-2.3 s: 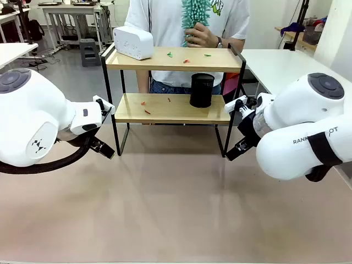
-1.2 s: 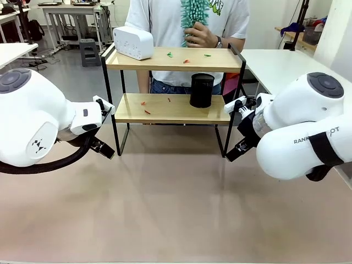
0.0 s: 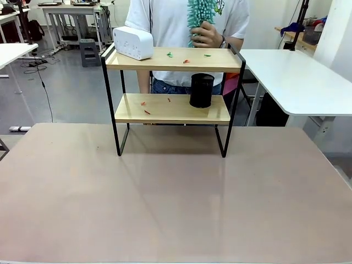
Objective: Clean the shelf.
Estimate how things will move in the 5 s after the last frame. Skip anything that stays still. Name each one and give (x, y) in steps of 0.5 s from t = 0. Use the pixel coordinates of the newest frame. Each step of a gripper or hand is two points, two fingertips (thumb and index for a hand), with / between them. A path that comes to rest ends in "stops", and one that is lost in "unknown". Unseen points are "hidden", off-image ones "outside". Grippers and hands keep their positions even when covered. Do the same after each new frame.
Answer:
teal microfiber duster: (202, 8) (247, 14) (268, 51) (273, 69) (273, 70) (273, 71) (273, 72) (273, 73) (273, 73) (294, 66) (322, 75)
hand on the left: (152, 120)/(149, 127) (154, 120)/(150, 127) (155, 120)/(152, 127) (157, 120)/(154, 127) (157, 120)/(154, 127) (157, 120)/(154, 127) (156, 120)/(154, 127) (156, 120)/(153, 127) (159, 120)/(156, 127) (163, 120)/(161, 127) (161, 120)/(159, 127)
hand on the right: (202, 23)/(190, 31) (238, 36)/(226, 41) (254, 60)/(243, 69) (258, 70)/(245, 80) (258, 71)/(245, 81) (258, 72)/(245, 82) (258, 73)/(245, 82) (258, 74)/(245, 83) (258, 75)/(245, 84) (246, 97)/(241, 105) (231, 118)/(233, 125)
robot's right gripper: outside outside outside outside (346, 75)/(347, 40) (293, 88)/(292, 58) (287, 86)/(286, 64) (285, 79)/(285, 71) (284, 78)/(284, 73) (290, 76)/(290, 71) outside

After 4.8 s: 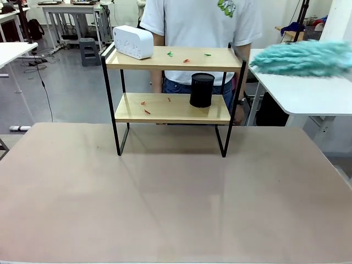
teal microfiber duster: (316, 59) (332, 100) (339, 113) (339, 112) (339, 112) (337, 111) (315, 112) (281, 115) (248, 107) (225, 103) (211, 101)
black pen holder: (201, 90) (201, 90) (201, 90) (200, 90) (197, 54) (194, 17) (195, 9) (198, 9) (208, 12) (217, 11) (219, 10)
hand on the left: (164, 120)/(163, 127) (156, 120)/(154, 127) (151, 120)/(149, 127) (150, 120)/(148, 127) (150, 120)/(148, 127) (149, 120)/(148, 127) (149, 120)/(147, 127) (150, 120)/(147, 127) (154, 120)/(152, 127) (163, 120)/(160, 127) (166, 120)/(164, 127)
hand on the right: (234, 118)/(236, 125) (226, 117)/(228, 125) (213, 100)/(218, 107) (194, 87)/(208, 96) (189, 54)/(204, 58) (186, 18)/(202, 13) (187, 9)/(203, 3) (192, 8)/(205, 4) (203, 10)/(214, 8) (213, 9)/(224, 8) (215, 8)/(226, 6)
robot's right gripper: outside outside outside outside outside outside outside (333, 138)/(332, 139) (285, 123)/(283, 124) (246, 119)/(243, 119) (229, 122)/(226, 122)

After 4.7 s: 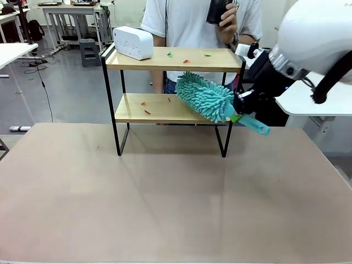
teal microfiber duster: (218, 102) (206, 101) (188, 103) (172, 110) (185, 117) (213, 120) (294, 108) (332, 118) (339, 118) (339, 114) (339, 114)
black pen holder: (219, 10) (219, 10) (219, 10) (219, 10) (218, 10) (217, 10) (216, 12) (215, 16) (204, 54) (200, 84) (201, 89)
orange paper scrap: (143, 103) (143, 103) (143, 103) (137, 108) (133, 130) (134, 155) stops
red paper scrap: (147, 112) (147, 112) (147, 112) (144, 115) (141, 136) (140, 162) stops
red paper scrap: (169, 100) (169, 100) hidden hidden hidden (143, 161) stops
hand on the right: (215, 8)/(226, 6) (215, 8)/(226, 6) (215, 8)/(227, 5) (215, 8)/(226, 5) (214, 8)/(225, 6) (212, 8)/(223, 6) (212, 9)/(223, 8) (210, 15)/(220, 14) (198, 52)/(209, 52) (193, 81)/(208, 84) (165, 42)/(167, 37)
robot's right gripper: (236, 121)/(234, 121) (224, 121)/(221, 121) (201, 117)/(198, 117) (186, 126)/(183, 126) (206, 140)/(204, 141) (253, 138)/(253, 137) outside outside outside stops

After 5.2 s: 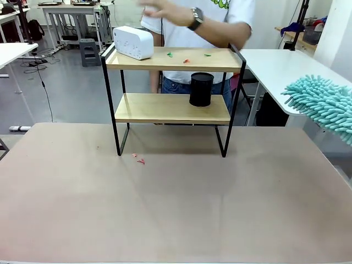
teal microfiber duster: (339, 114) (339, 114) (339, 78) (262, 34) (261, 40) (256, 40) (232, 47) (221, 57) (229, 65) (255, 76) (309, 92)
white box-shaped device: (133, 43) (153, 14) (183, 13) (178, 14) (181, 13) (192, 10) (210, 9) (217, 9) (210, 9) (205, 8) (203, 8)
green paper scrap: (170, 54) (170, 54) (170, 54) (170, 54) (170, 54) (170, 54) (170, 54) (161, 76) (138, 130) (124, 162) (124, 162)
orange paper scrap: (186, 61) (186, 61) (186, 61) (186, 61) (186, 61) (186, 61) (186, 61) (184, 82) (177, 134) (173, 166) (173, 166)
green paper scrap: (207, 55) (207, 55) (207, 55) (207, 55) (207, 55) (207, 55) (207, 55) hidden hidden (168, 170) (168, 170)
hand on the left: (162, 120)/(160, 127) (157, 120)/(155, 126) (149, 120)/(147, 126) (149, 119)/(146, 125) (151, 119)/(149, 125) (156, 120)/(154, 126) (165, 119)/(163, 126) (169, 119)/(167, 126) (164, 120)/(162, 126) (161, 120)/(159, 126) (160, 120)/(158, 126)
hand on the right: (144, 13)/(137, 2) (150, 11)/(147, 2) (187, 8)/(182, 0) (183, 8)/(177, 1) (186, 8)/(181, 0) (201, 4)/(195, 0) (225, 2)/(215, 0) (231, 2)/(221, 0) (225, 1)/(214, 0) (220, 1)/(209, 0) (217, 1)/(206, 0)
robot's right gripper: outside outside outside (283, 62)/(280, 60) (282, 67)/(279, 66) (273, 58)/(270, 58) (250, 64)/(246, 64) (234, 73)/(231, 72) (272, 83)/(272, 81) (294, 71)/(295, 68) outside

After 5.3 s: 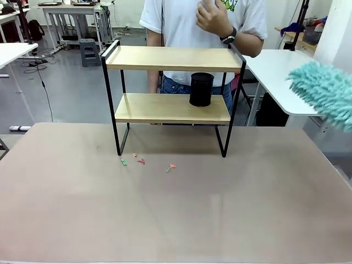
teal microfiber duster: (341, 102) (339, 92) (339, 92) (339, 92) (334, 67) (269, 104) (269, 125) (242, 151) (234, 150) (231, 153) (232, 154)
white box-shaped device: (201, 8) (180, 10) (148, 36) (141, 41) stops
hand on the right: (216, 1)/(205, 0) (182, 7)/(177, 2) (147, 23)/(135, 25) (168, 16)/(161, 9) (221, 96)/(222, 101) outside outside (227, 114)/(227, 123) stops
robot's left gripper: outside outside outside outside outside/(3, 130) (75, 114)/(86, 128) (77, 113)/(86, 127) (123, 115)/(127, 126) (163, 138)/(167, 146) (147, 147)/(163, 161) (157, 162)/(160, 164)
robot's right gripper: outside outside outside outside outside outside (351, 152)/outside (311, 158)/(314, 157) (300, 154)/(303, 152) stops

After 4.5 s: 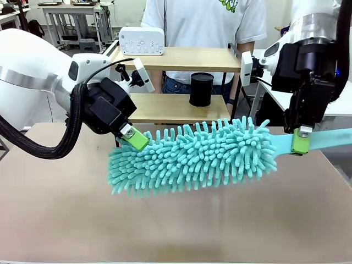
teal microfiber duster: (231, 153) (232, 154) (233, 155) (231, 158) (227, 162) (207, 150) (182, 131) (90, 41) (50, 59) (54, 86) (55, 87)
hand on the left: (164, 120)/(162, 126) (164, 120)/(162, 126) (164, 120)/(162, 126) (164, 120)/(162, 126) (164, 120)/(162, 126) outside outside (159, 120)/(156, 126) (152, 119)/(148, 126) (75, 73)/(77, 82) (68, 66)/(66, 70)
hand on the right: (227, 114)/(227, 123) (227, 114)/(227, 123) (227, 114)/(227, 123) (227, 114)/(227, 123) (227, 114)/(227, 123) (227, 114)/(227, 123) outside (224, 116)/(225, 124) (223, 116)/(224, 125) stops
robot's left gripper: (147, 147)/(163, 161) (157, 162)/(160, 164) (158, 165)/(161, 167) (158, 168)/(160, 169) (157, 170)/(159, 171) (140, 160)/(143, 161) (117, 148)/(120, 150) (51, 58)/(56, 62) (22, 67)/(23, 72) (53, 97)/(52, 102) (44, 90)/(43, 94)
robot's right gripper: (297, 155)/(299, 153) (299, 155)/(302, 153) (300, 155)/(303, 153) (294, 154)/(311, 142) (293, 149)/(310, 135) (307, 124)/(323, 101) (325, 152)/(337, 128) (325, 139)/(340, 114) stops

